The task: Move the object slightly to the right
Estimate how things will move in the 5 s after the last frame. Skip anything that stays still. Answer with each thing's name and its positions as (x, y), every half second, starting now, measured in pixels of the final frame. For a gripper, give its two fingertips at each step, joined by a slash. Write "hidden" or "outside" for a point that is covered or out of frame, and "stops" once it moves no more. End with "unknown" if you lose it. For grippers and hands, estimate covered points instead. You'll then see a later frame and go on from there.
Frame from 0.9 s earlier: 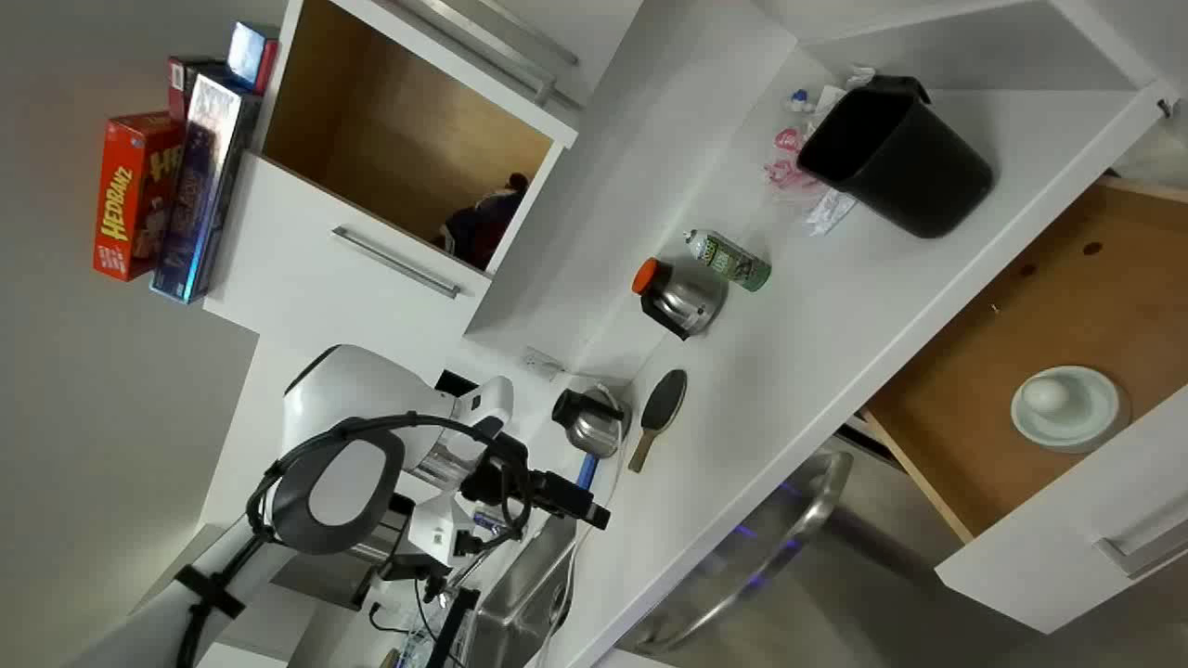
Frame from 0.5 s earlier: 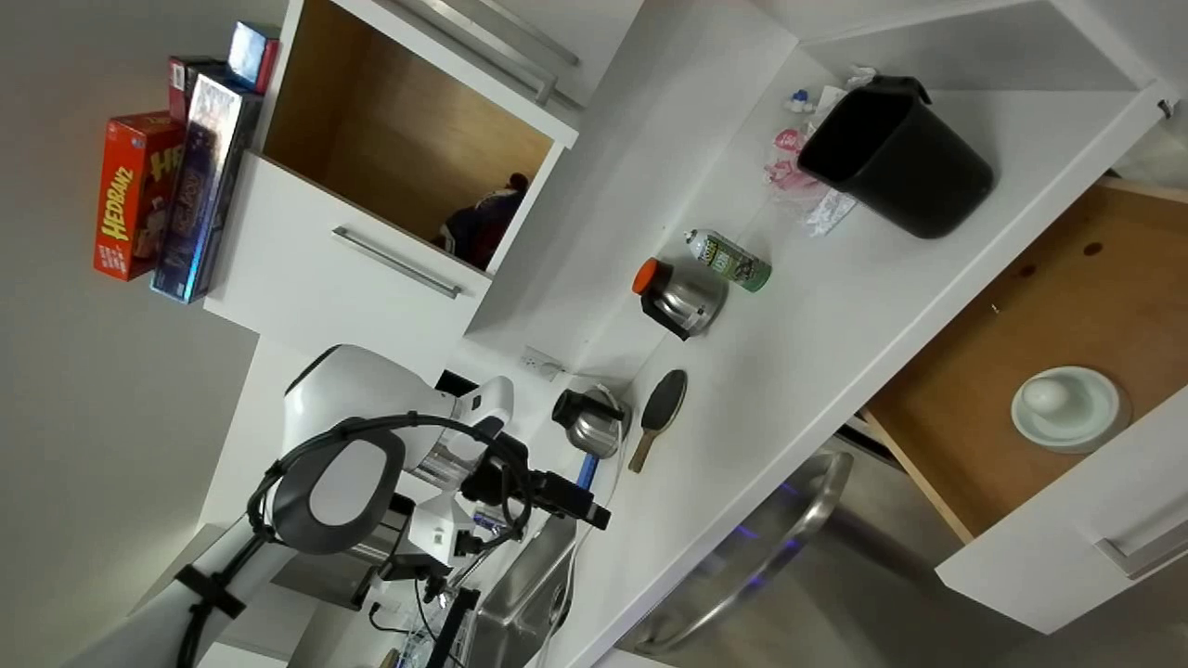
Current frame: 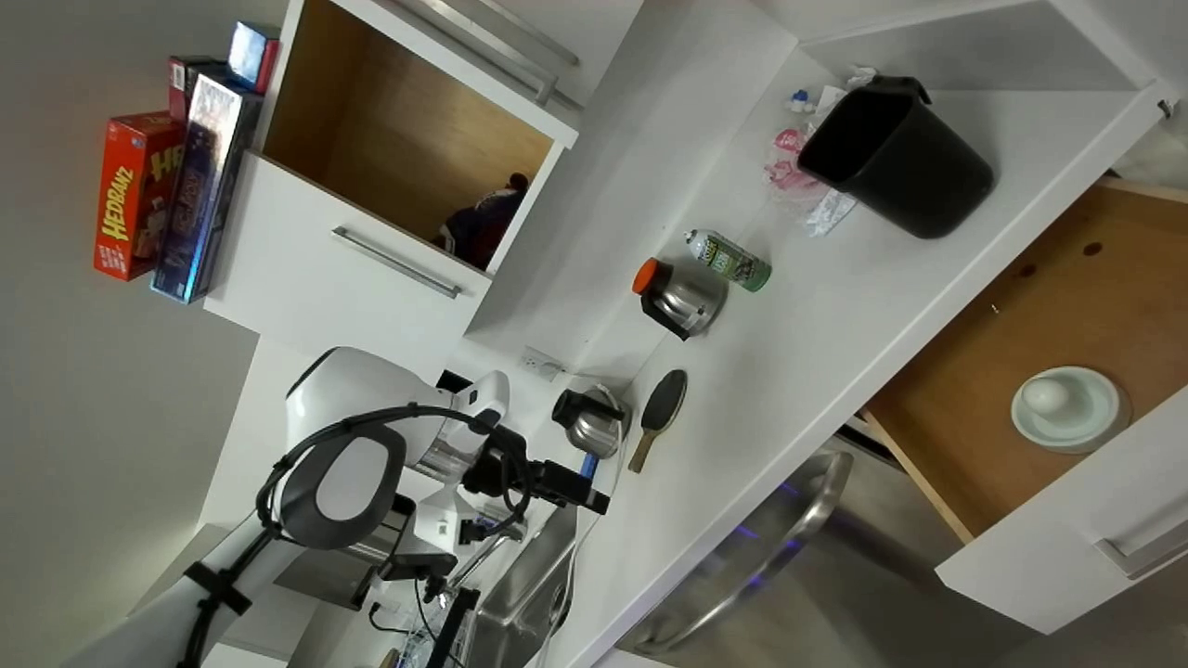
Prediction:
gripper: (606, 502)/(568, 498) (624, 438)/(592, 442) (647, 406)/(617, 410) (652, 400)/(623, 405) (646, 412)/(618, 419) (645, 427)/(618, 433) (651, 432)/(625, 439) (647, 428)/(622, 434) (652, 440)/(631, 447) (650, 439)/(641, 442) (649, 436)/(642, 438)

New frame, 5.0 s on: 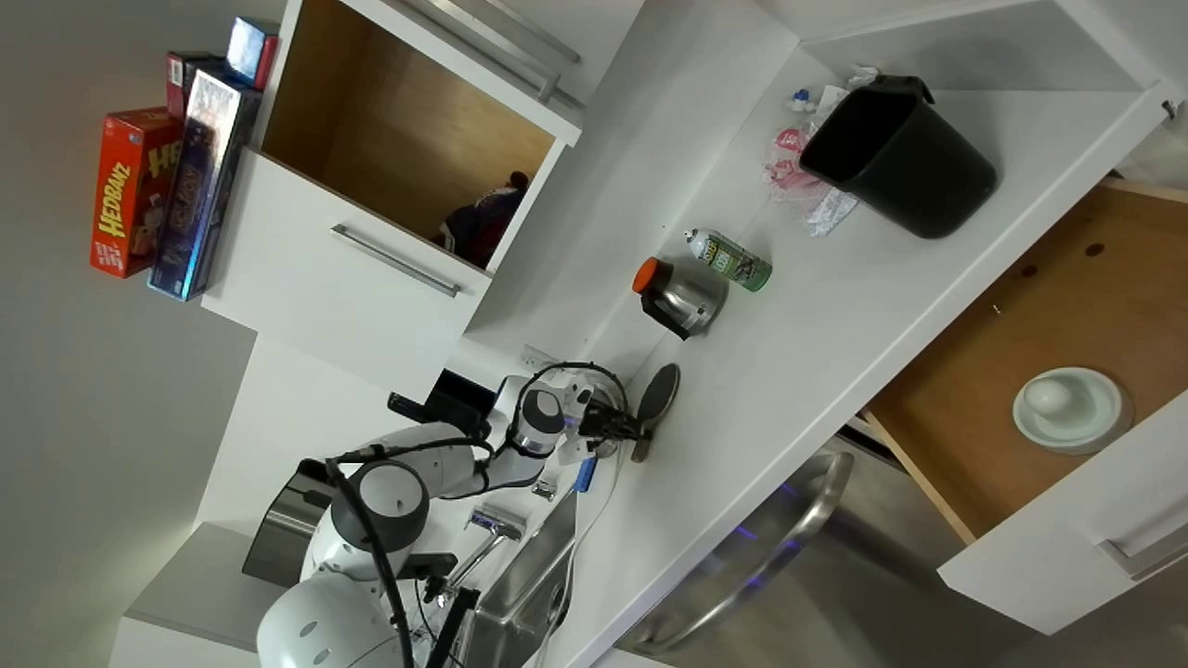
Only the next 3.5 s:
black table tennis paddle: (655, 408) (650, 403) (680, 379) (713, 354) (740, 338) (750, 345) (761, 352) (767, 356)
gripper: (649, 436)/(642, 438) (637, 425)/(631, 428) (639, 407)/(633, 406) (680, 379)/(674, 373) (711, 376)/(705, 367) (711, 379)/(698, 358) (665, 390)/(646, 366) (660, 400)/(642, 377)

